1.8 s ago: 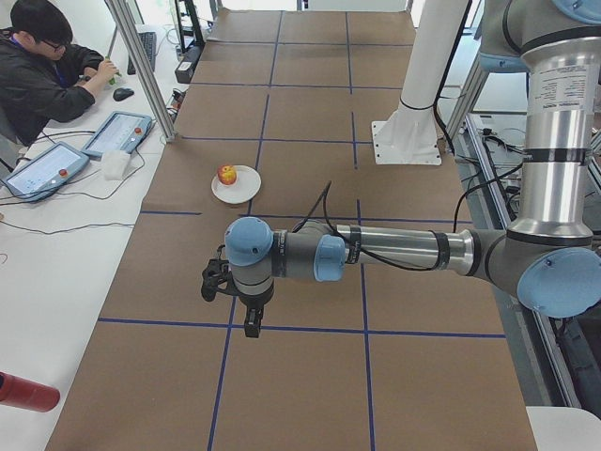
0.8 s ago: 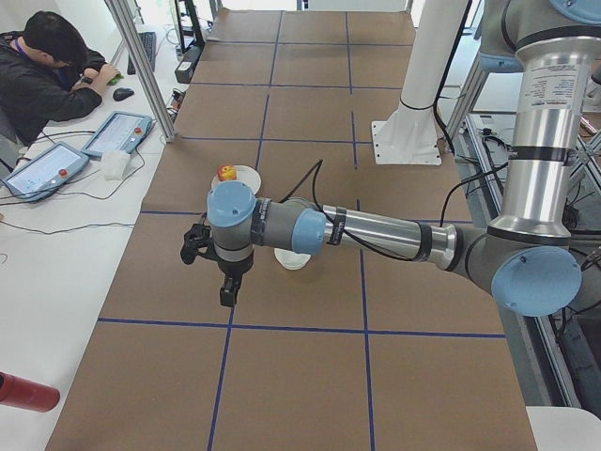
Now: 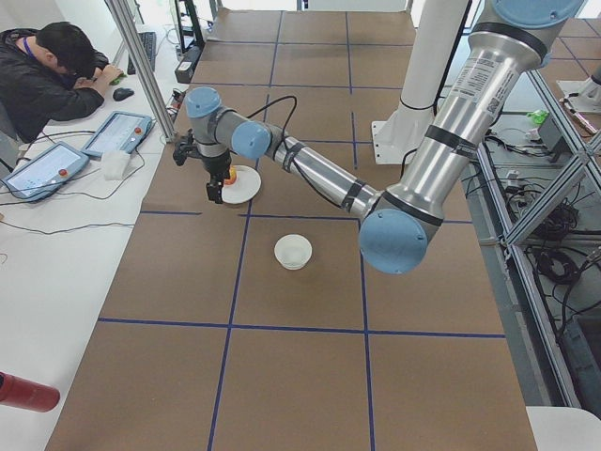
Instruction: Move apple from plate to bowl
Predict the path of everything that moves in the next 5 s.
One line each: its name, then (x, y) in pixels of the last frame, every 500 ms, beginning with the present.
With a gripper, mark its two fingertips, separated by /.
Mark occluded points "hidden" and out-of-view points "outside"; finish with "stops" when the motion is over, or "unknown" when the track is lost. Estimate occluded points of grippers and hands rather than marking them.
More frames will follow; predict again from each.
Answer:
red and yellow apple: (226, 175) (226, 175) (226, 175) (226, 175) (226, 175) (226, 175) (226, 175) (239, 184) (257, 196) (274, 210) (289, 231)
black robot gripper: (218, 203)/(211, 197) (220, 193)/(215, 187) (223, 183)/(220, 176) (225, 176)/(223, 169) (228, 179)/(226, 170) (229, 181)/(228, 171) (226, 181)/(227, 172) (240, 192)/(242, 182) (259, 207)/(261, 195) (278, 222)/(280, 210) (293, 244)/(295, 231)

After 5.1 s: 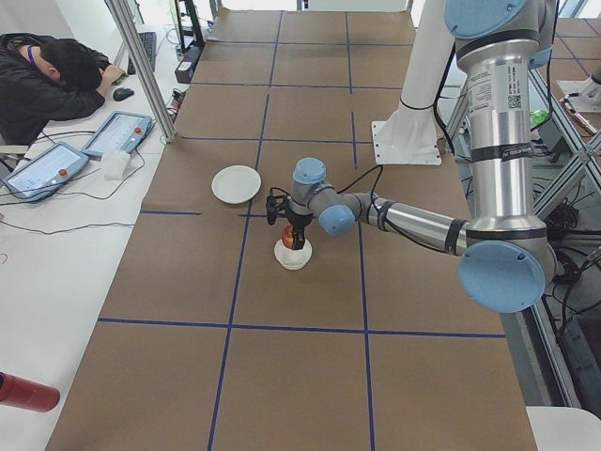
black robot gripper: (297, 249)/(299, 237) (296, 251)/(298, 239) (295, 254)/(298, 242) (284, 253)/(288, 241) (253, 257)/(258, 245) (235, 305)/(241, 294) (229, 341)/(234, 330) (243, 352)/(247, 338) (250, 357)/(253, 342) (247, 355)/(249, 340) (245, 354)/(248, 339)

